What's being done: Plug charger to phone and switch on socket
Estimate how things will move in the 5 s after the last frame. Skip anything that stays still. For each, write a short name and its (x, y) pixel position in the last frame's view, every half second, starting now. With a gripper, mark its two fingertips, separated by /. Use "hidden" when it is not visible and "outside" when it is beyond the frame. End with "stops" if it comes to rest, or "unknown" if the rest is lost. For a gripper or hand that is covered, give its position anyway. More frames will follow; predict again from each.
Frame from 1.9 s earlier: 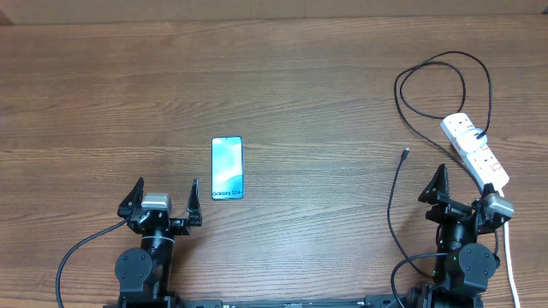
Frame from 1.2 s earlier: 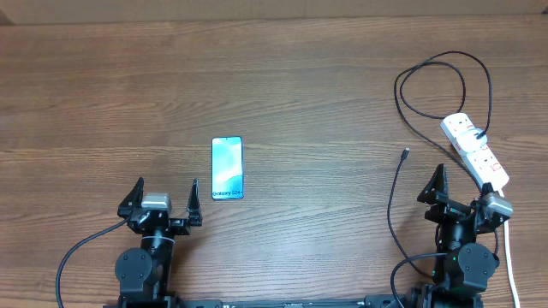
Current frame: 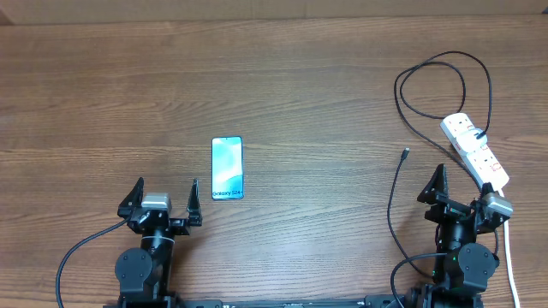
robot's left gripper: (140, 181)/(188, 182) (140, 181)/(188, 182) (141, 181)/(189, 182) (146, 185)/(191, 184) (140, 173)/(188, 172) (143, 139)/(194, 138) (180, 107)/(231, 111) (201, 133)/(244, 134) (200, 158)/(240, 155) (202, 161)/(242, 158) (204, 150)/(248, 147)

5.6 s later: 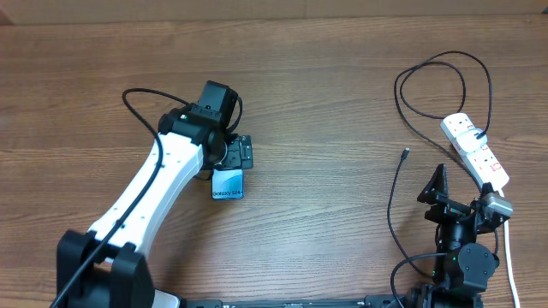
Galaxy smartphone with blue screen: (228, 168) (228, 168) (228, 168) (228, 168) (228, 169) (229, 169) (237, 167) (247, 163) (265, 164) stops
robot's left gripper: (200, 160)/(242, 155) (199, 167)/(238, 160) (202, 167)/(240, 162) (205, 168)/(242, 163) (210, 168)/(238, 164) (212, 168)/(236, 165) (213, 169)/(237, 166) (228, 163)/(252, 157) (255, 168)/(277, 157) (253, 165)/(272, 150) (253, 168)/(272, 152)

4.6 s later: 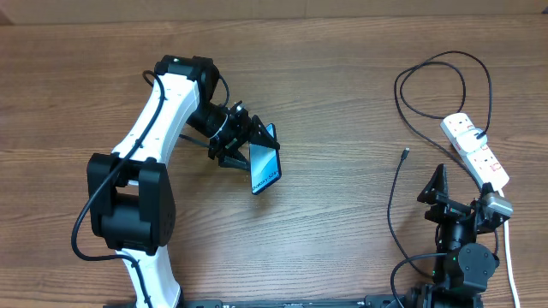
Galaxy smartphone with blue screen: (265, 159) (264, 162) (250, 157) (248, 155) (248, 153) (251, 151) (263, 146) (274, 132) (281, 115) (289, 102) (293, 107)
robot's left gripper: (253, 165)/(273, 150) (253, 168)/(272, 152) (237, 160)/(259, 151) (233, 157)/(256, 149) (233, 155)/(256, 147) (236, 154)/(258, 143) (249, 151)/(270, 138) (264, 134)/(281, 118) (272, 122)/(286, 102) (280, 116)/(292, 94) (284, 118)/(297, 97)
robot's right gripper: (441, 167)/(485, 184) (441, 167)/(485, 184) (441, 167)/(485, 184) (401, 172)/(431, 173) (368, 196)/(386, 185) (385, 186)/(417, 187) (407, 182)/(443, 201) (373, 144)/(401, 154) (302, 139)/(336, 135) (286, 124)/(316, 120) (290, 114)/(308, 113)

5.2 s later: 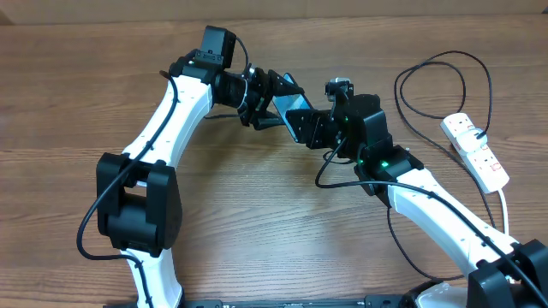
Galaxy smartphone with blue screen: (295, 109) (301, 108) (301, 110) (301, 117) (294, 123) (294, 140) (294, 157) (281, 162) (264, 164) (250, 161) (239, 169)
robot's left gripper: (286, 118)/(298, 96) (293, 118)/(306, 96) (292, 119)/(306, 98) (290, 123)/(307, 96) (259, 116)/(278, 82) (162, 140)/(199, 111) (138, 165)/(182, 136) (134, 184)/(180, 154) (141, 224)/(178, 189) (208, 196)/(223, 160) (216, 185)/(224, 156)
robot's right gripper: (290, 114)/(307, 114) (294, 114)/(304, 114) (302, 116)/(303, 117) (301, 119)/(301, 119) (297, 133)/(297, 133) (280, 185)/(280, 185) (319, 218)/(319, 218) (289, 169)/(289, 169) (263, 180)/(263, 180) (257, 167)/(257, 167) (244, 174)/(244, 174)

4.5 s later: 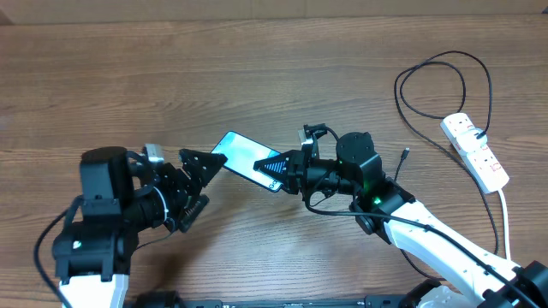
Galaxy smartphone with blue screen: (250, 161) (239, 169) (229, 178) (227, 177) (219, 175) (218, 175) (223, 174) (240, 175) (248, 176) stops
robot's left gripper: (208, 196)/(223, 160) (216, 185)/(224, 156) (217, 178)/(221, 161) (217, 176)/(220, 165) (216, 173)/(218, 167) (217, 169)/(217, 168) (219, 166)/(219, 166) (231, 165)/(231, 165) (247, 167)/(247, 166) stops
robot's right gripper: (257, 167)/(257, 167) (244, 174)/(244, 174) (232, 184)/(232, 184) (232, 182)/(232, 182) (227, 182)/(227, 182) (227, 180)/(228, 183) (229, 184)/(234, 200) (250, 173)/(277, 188) (342, 152)/(375, 169) (387, 156)/(415, 171) (396, 155)/(401, 158)

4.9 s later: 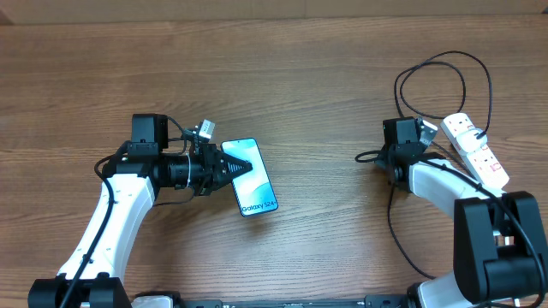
Galaxy smartphone with blue screen: (249, 177) (249, 177) (249, 177) (249, 176) (249, 173) (250, 145) (246, 127) (226, 120) (224, 120) (225, 123) (225, 125)
black charger cable: (435, 145) (434, 145) (433, 146) (432, 147) (430, 148) (422, 153) (417, 157) stops
robot's left gripper: (247, 167)/(247, 167) (247, 167)/(247, 167) (247, 167)/(247, 167) (247, 167)/(247, 167) (247, 166)/(247, 166) (251, 135)/(251, 135) (253, 122)/(253, 122) (225, 112)/(225, 112) (225, 113)/(225, 113) (226, 116)/(226, 116) (226, 117)/(227, 117)
robot's right gripper: (396, 155)/(407, 161) (386, 158)/(386, 158) (371, 162)/(384, 167) (372, 168)/(380, 171) (373, 173)/(373, 173) (340, 188)/(340, 188) (329, 204)/(329, 204) (323, 185)/(340, 182) (315, 184)/(331, 181) (307, 184)/(316, 182) (308, 192)/(310, 192)

